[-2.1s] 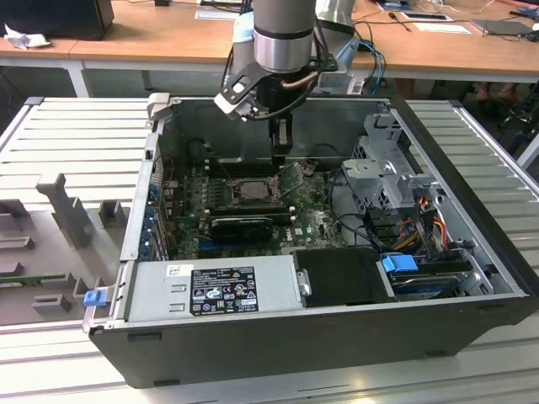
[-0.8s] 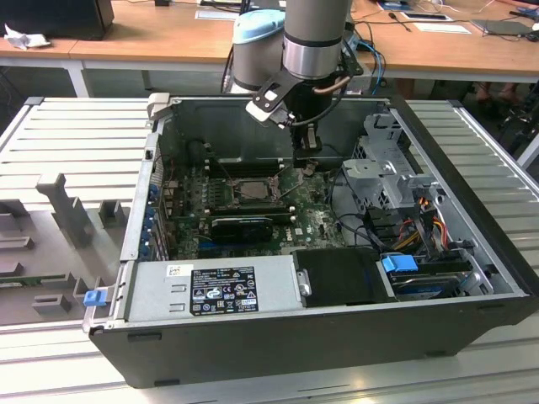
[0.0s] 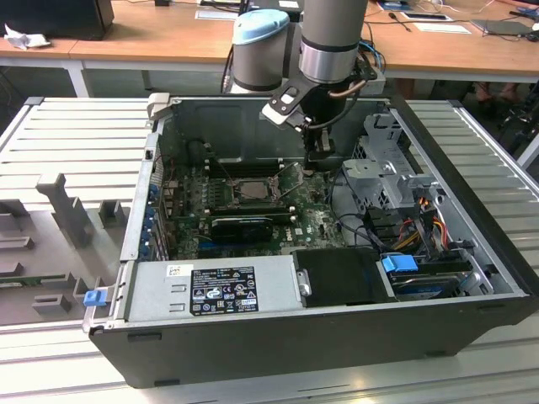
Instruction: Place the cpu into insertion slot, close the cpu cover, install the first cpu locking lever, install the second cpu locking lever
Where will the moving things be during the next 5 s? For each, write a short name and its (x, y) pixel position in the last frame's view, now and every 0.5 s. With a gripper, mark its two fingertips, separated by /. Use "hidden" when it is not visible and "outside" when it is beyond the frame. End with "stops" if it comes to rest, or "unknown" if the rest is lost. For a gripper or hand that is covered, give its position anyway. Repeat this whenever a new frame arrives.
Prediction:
gripper: (310, 170)/(310, 170) (312, 172)/(312, 172) (309, 174)/(309, 174) (306, 174)/(305, 173) (302, 174)/(302, 173) (300, 174)/(300, 173) (299, 174)/(299, 173) (298, 174)/(298, 173) stops

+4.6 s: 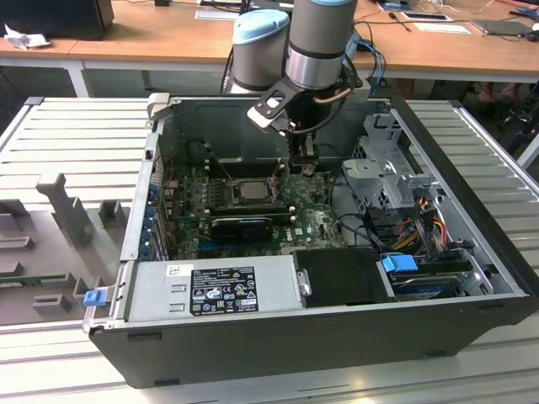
metal cpu cover: (280, 175) (280, 175) (279, 175) (278, 174) (277, 174) (276, 174) (275, 174) (271, 175) (265, 179) (256, 188) (254, 190)
gripper: (295, 174)/(294, 174) (293, 174)/(293, 174) (292, 174)/(292, 174) (291, 174)/(291, 174) (290, 174)/(290, 174) (288, 174)/(288, 174) (285, 174)/(285, 174) (283, 174)/(283, 174) (278, 174)/(278, 174) (275, 178)/(275, 178) (271, 182)/(271, 182)

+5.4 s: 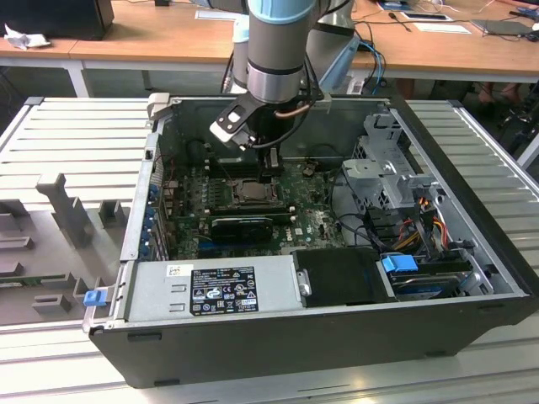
gripper: (264, 183)/(264, 183) (259, 183)/(259, 183) (254, 184)/(254, 183) (251, 184)/(251, 183) (251, 180)/(251, 180) (251, 173)/(251, 173) (252, 165)/(252, 164) stops

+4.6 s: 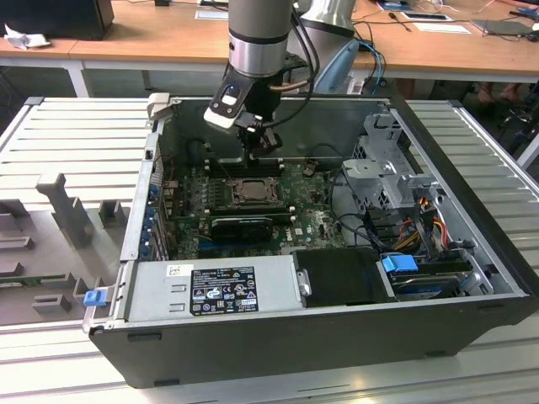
gripper: (251, 168)/(251, 168) (251, 169)/(251, 169) (251, 170)/(250, 169) (251, 170)/(251, 170) (252, 170)/(252, 170) (252, 171)/(252, 171) (252, 171)/(251, 171) (251, 171)/(251, 171) (251, 172)/(251, 172) (247, 172)/(247, 172) (241, 171)/(240, 171)

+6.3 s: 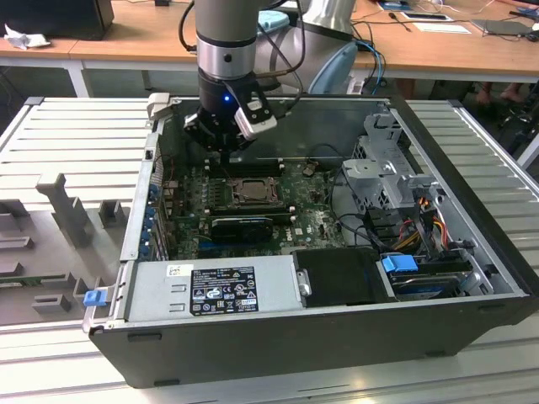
metal cpu locking lever: (221, 167) (221, 167) (221, 167) (221, 167) (221, 167) (225, 166) (232, 166) (240, 167) (243, 168) (246, 170) (249, 172)
gripper: (224, 167)/(223, 167) (214, 167)/(214, 167) (208, 167)/(208, 167) (207, 165)/(206, 165) (207, 162)/(207, 162) (211, 161)/(211, 161) (222, 161)/(221, 161) (234, 161)/(233, 161) (245, 161)/(244, 161) (248, 158)/(247, 158) (250, 161)/(250, 161)

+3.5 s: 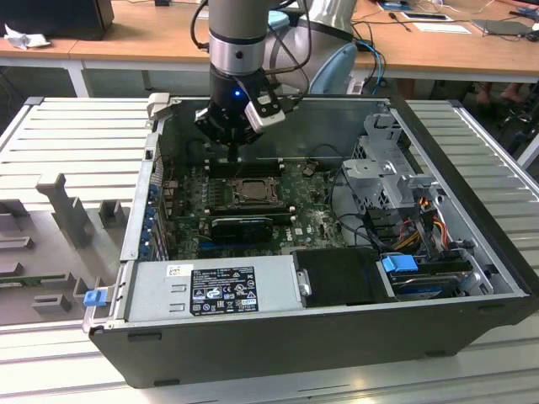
metal cpu locking lever: (240, 167) (243, 168) (246, 170) (249, 172) (249, 172) (250, 172) (250, 173) (251, 174) (251, 175) stops
gripper: (234, 161)/(233, 161) (245, 161)/(244, 161) (248, 158)/(247, 158) (250, 161)/(250, 161) (250, 165)/(250, 165) (253, 166)/(253, 166) (254, 167)/(254, 167) (256, 168)/(255, 168) (258, 169)/(257, 169) (259, 171)/(259, 171) (261, 173)/(260, 173)

